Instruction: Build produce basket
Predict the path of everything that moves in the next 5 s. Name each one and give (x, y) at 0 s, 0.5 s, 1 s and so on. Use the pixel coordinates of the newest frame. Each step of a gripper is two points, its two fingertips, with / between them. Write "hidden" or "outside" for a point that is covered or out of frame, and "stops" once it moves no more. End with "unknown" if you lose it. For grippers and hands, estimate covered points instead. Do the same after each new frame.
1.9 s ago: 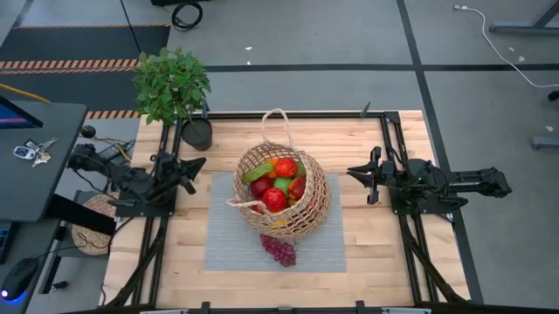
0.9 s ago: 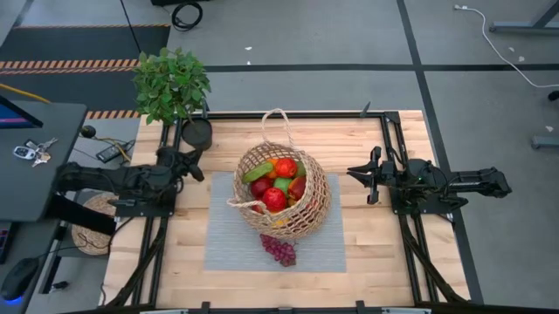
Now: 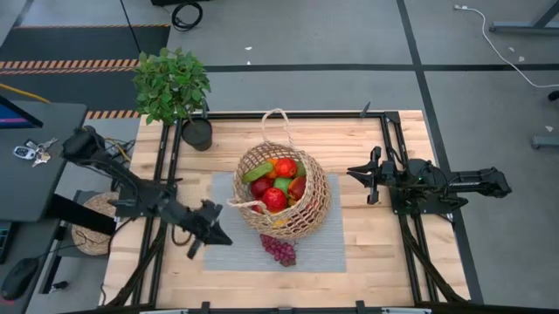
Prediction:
purple grape bunch: (279, 250) (279, 250) (279, 250) (279, 250) (279, 250) (279, 250) (278, 249) (278, 247) (278, 246) (285, 249) (291, 258)
robot's left gripper: (231, 241)/(231, 241) (255, 261)/(254, 265) (277, 257)/(274, 271) (287, 253)/(283, 267) (283, 269)/(279, 281) (294, 260)/(289, 274) (290, 257)/(282, 268) (289, 248)/(281, 257) (287, 249)/(282, 255) (292, 252)/(288, 258) (295, 253)/(292, 264)

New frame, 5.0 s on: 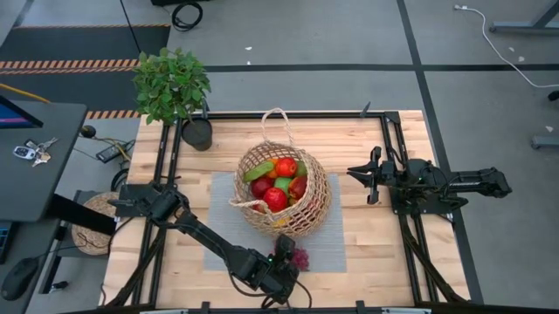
purple grape bunch: (291, 258) (290, 259) (289, 262) (289, 263) (290, 263) (292, 262) (299, 256) (305, 232) (308, 212) (308, 214) (307, 208)
robot's left gripper: (295, 253)/(292, 264) (295, 248)/(289, 263) (292, 256)/(283, 270) (293, 256)/(284, 269) (291, 258)/(285, 266) (291, 255)/(287, 263) (295, 252)/(292, 261) (299, 222)/(299, 233) (302, 203)/(305, 216) (301, 200)/(304, 213) (303, 200)/(302, 206)

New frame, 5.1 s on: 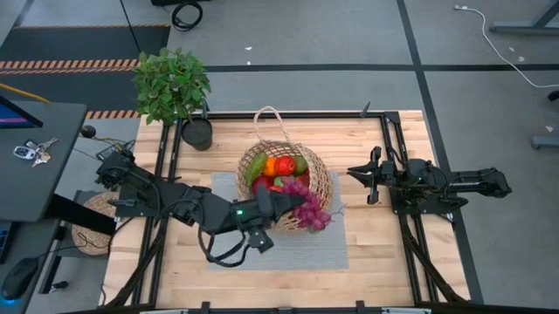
purple grape bunch: (307, 205) (306, 178) (281, 153) (273, 162) (267, 169) stops
robot's left gripper: (304, 197)/(303, 201) (308, 175)/(305, 175) (285, 144)/(280, 148) (268, 162)/(262, 166) (273, 164)/(265, 168) (272, 155)/(262, 168) (248, 154)/(246, 168) (235, 180)/(234, 188) (231, 196)/(229, 204) (208, 199)/(205, 208) (205, 205)/(199, 212)

